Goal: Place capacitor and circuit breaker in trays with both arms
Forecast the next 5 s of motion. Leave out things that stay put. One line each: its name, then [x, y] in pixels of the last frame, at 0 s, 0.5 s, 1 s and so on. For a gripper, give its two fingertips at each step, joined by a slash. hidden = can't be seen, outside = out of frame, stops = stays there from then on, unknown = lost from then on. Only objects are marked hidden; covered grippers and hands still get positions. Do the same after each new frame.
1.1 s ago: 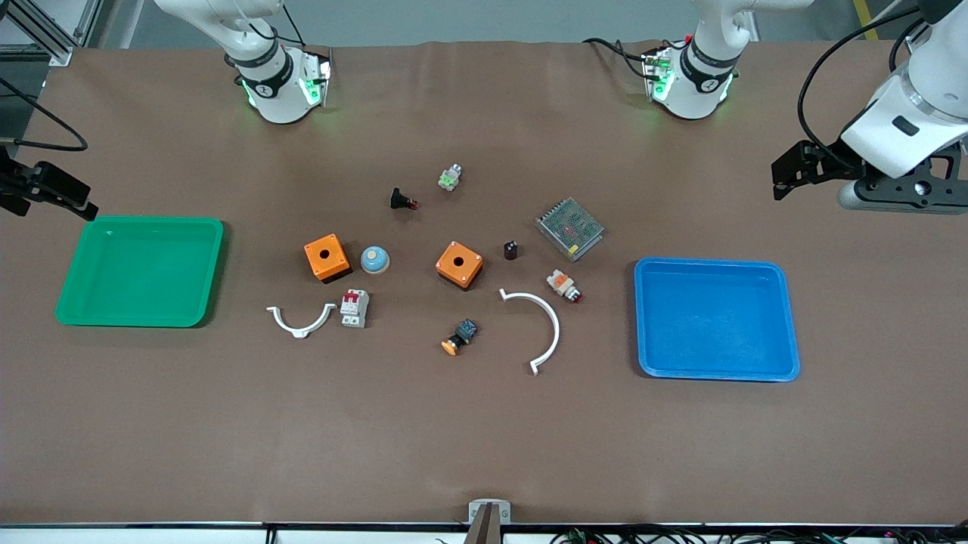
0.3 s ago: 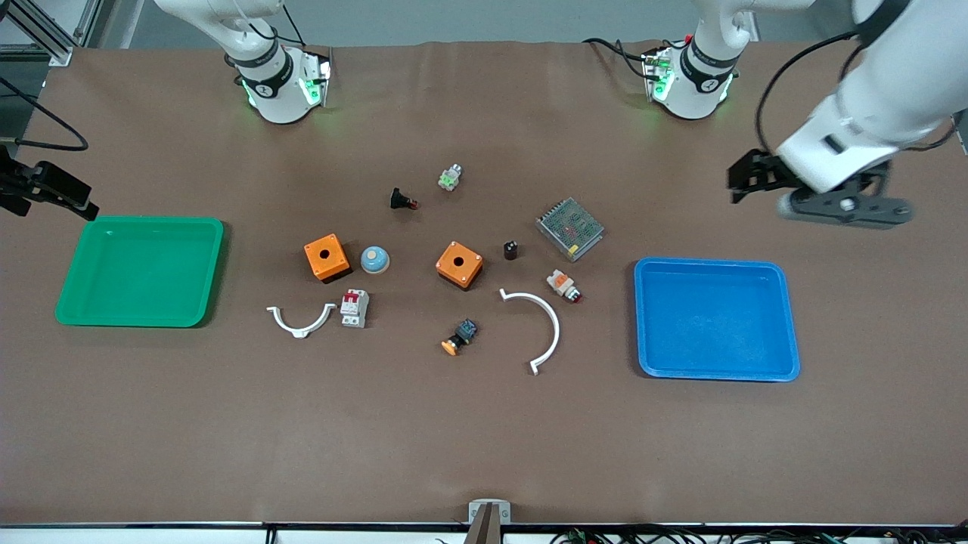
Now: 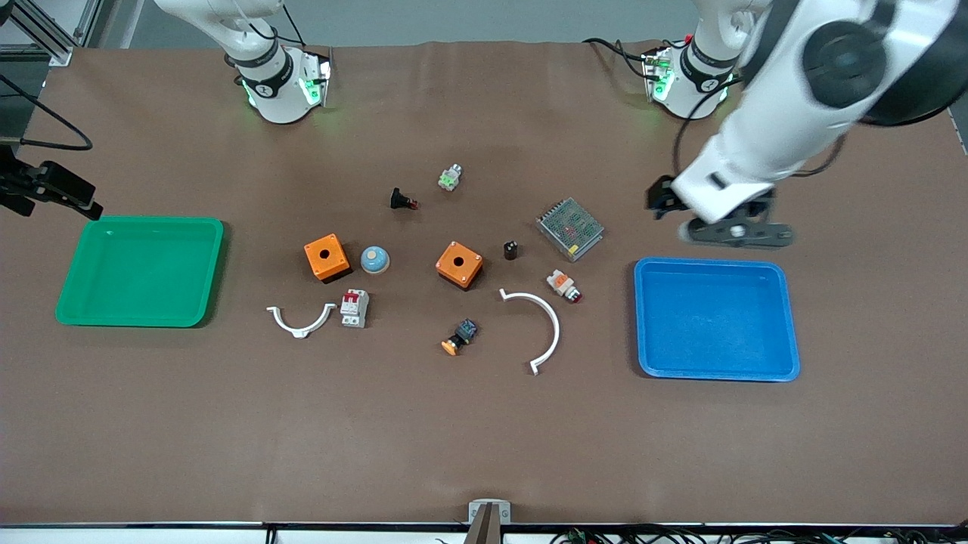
small black cylindrical capacitor: [511, 249] [511, 249] hidden hidden hidden hidden hidden hidden hidden [651, 303] [664, 311]
white and red circuit breaker: [354, 308] [354, 308] [354, 308] [354, 308] [354, 308] [354, 308] [354, 308] [351, 308] [262, 284] [174, 262] [151, 265]
robot's left gripper: [655, 216]/[713, 219] [533, 232]/[580, 224] [496, 250]/[535, 238] [495, 254]/[529, 242] [498, 254]/[524, 245] [497, 249]/[518, 242] [506, 254]/[518, 250] [515, 263]/[529, 258] [589, 279]/[604, 272] [663, 303]/[677, 296] [685, 315]/[697, 307]
robot's right gripper: [37, 212]/[100, 215] [136, 230]/[196, 224] [215, 248]/[268, 238] [291, 277]/[337, 275] [318, 308]/[358, 309] [328, 307]/[366, 309] [337, 307]/[364, 308] [341, 307]/[358, 308] [277, 286]/[296, 288] [148, 261]/[167, 261] [95, 262]/[113, 261]

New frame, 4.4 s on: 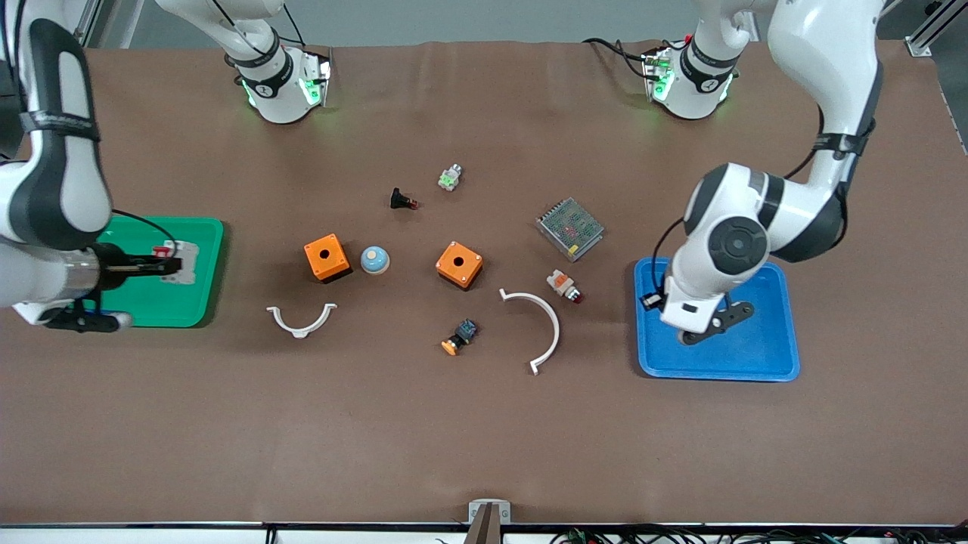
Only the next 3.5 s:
small black cylindrical capacitor: [649, 302] [662, 310] [676, 318] [685, 319] stops
white and red circuit breaker: [177, 261] [154, 264] [132, 268] [130, 267] [139, 266] stops
robot's left gripper: [656, 301]/[670, 294] [685, 315]/[697, 306] [680, 316]/[693, 308] [694, 337]/[731, 317] [766, 305]/[824, 295] [824, 243]/[890, 238] [814, 200]/[881, 196] [802, 191]/[866, 187]
robot's right gripper: [162, 262]/[181, 263] [98, 261]/[115, 260] [101, 265]/[118, 264] [118, 266]/[134, 266] [119, 261]/[144, 260] [75, 249]/[120, 247] [80, 226]/[135, 231] [58, 222]/[116, 226]

